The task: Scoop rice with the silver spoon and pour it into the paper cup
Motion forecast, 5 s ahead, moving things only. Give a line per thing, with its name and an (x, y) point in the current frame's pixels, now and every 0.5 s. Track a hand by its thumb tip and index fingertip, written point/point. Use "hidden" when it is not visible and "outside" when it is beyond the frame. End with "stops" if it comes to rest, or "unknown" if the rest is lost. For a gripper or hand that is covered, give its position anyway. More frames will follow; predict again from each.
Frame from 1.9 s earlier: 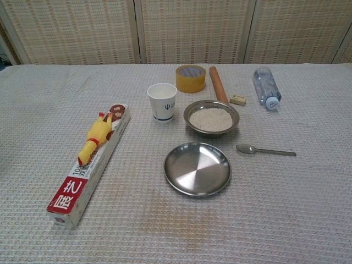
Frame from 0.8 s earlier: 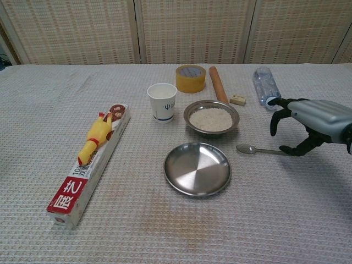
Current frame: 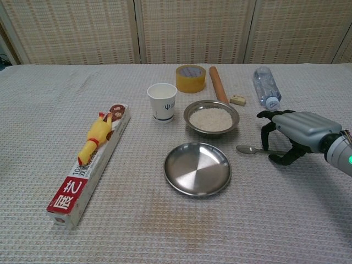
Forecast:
silver spoon: (265, 151) (265, 153) (265, 151) (264, 149) (265, 146) (274, 128) (266, 96) (237, 94) (227, 109) (229, 113) (233, 113)
five-fingered robot hand: (269, 156)/(266, 150) (267, 157)/(265, 150) (267, 154)/(266, 148) (267, 152)/(266, 145) (268, 150)/(268, 144) (278, 132)/(277, 126) (272, 98)/(270, 91) (244, 94)/(241, 89) (234, 110)/(228, 105) (234, 115)/(230, 109) (236, 116)/(233, 110)

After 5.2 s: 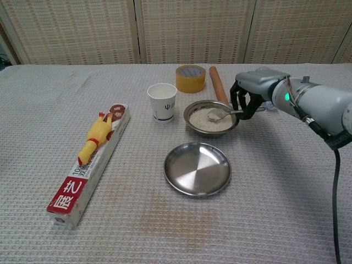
silver spoon: (234, 113) (239, 113) (228, 100) (211, 86) (189, 79) (174, 85) (173, 79) (167, 76) (181, 82) (209, 121) (208, 157)
five-fingered robot hand: (237, 115)/(235, 109) (241, 116)/(240, 110) (230, 103)/(230, 98) (213, 89)/(213, 84) (191, 82)/(192, 77) (176, 87)/(177, 82) (177, 79)/(173, 74) (171, 76)/(166, 71) (188, 84)/(184, 78) (215, 122)/(213, 116) (217, 157)/(206, 145)

